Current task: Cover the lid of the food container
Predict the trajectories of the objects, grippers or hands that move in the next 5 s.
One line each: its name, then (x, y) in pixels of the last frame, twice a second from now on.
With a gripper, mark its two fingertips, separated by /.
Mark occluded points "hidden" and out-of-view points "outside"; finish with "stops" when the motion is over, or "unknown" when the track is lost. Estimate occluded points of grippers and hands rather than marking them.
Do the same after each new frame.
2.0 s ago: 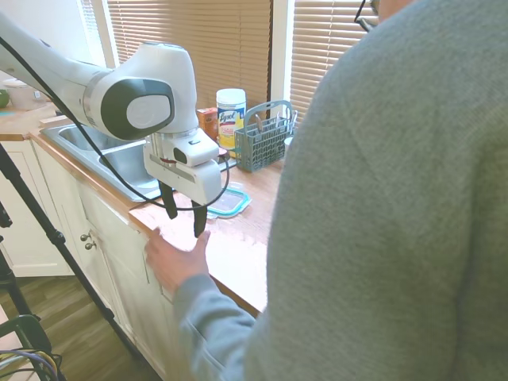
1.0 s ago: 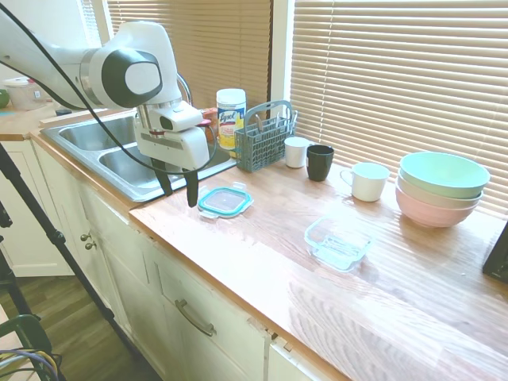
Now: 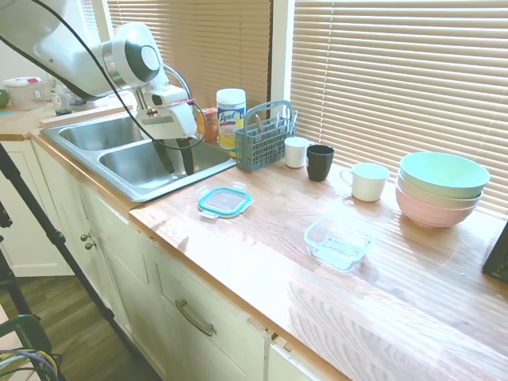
clear lid with teal rim: (225, 201) (225, 201) (225, 201) (225, 201) (225, 201) (228, 202) (231, 204) (232, 206) (232, 205) (230, 198) (227, 188)
gripper: (191, 172)/(173, 171) (200, 179)/(183, 179) (204, 188)/(188, 190) (211, 190)/(195, 193) (217, 186)/(201, 190) (218, 190)/(206, 193) (216, 194)/(211, 195) (215, 195)/(215, 195) (217, 186)/(217, 186) (218, 172)/(218, 172) (220, 160)/(220, 160)

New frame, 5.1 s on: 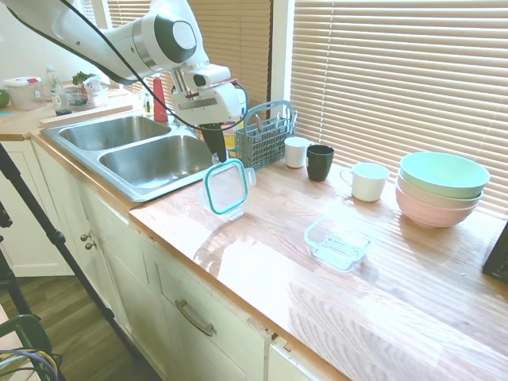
clear lid with teal rim: (226, 187) (238, 184) (256, 184) (267, 184) (279, 184) (298, 186) (303, 186) (301, 189) (301, 195) (307, 202) (313, 204)
gripper: (222, 159)/(222, 159) (237, 153)/(237, 153) (257, 152)/(257, 152) (262, 148)/(262, 148) (280, 152)/(280, 152) (301, 155)/(301, 155) (305, 154)/(305, 154) (303, 157)/(303, 157) (302, 163)/(302, 163) (311, 171)/(311, 171) (322, 176)/(322, 176)

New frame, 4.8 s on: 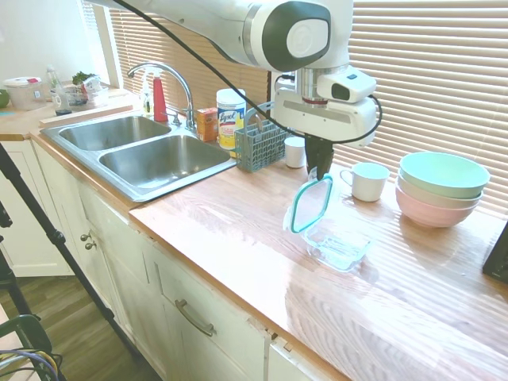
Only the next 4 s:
clear lid with teal rim: (311, 204) (316, 205) (324, 206) (334, 216) (334, 226) (333, 232) (333, 236) (335, 239) (336, 239)
gripper: (318, 175)/(318, 175) (328, 178)/(328, 178) (340, 183)/(340, 183) (361, 202)/(361, 202) (366, 229)/(366, 229) (362, 244)/(362, 244) (362, 251)/(362, 251) (364, 253)/(364, 253) (375, 255)/(362, 242)

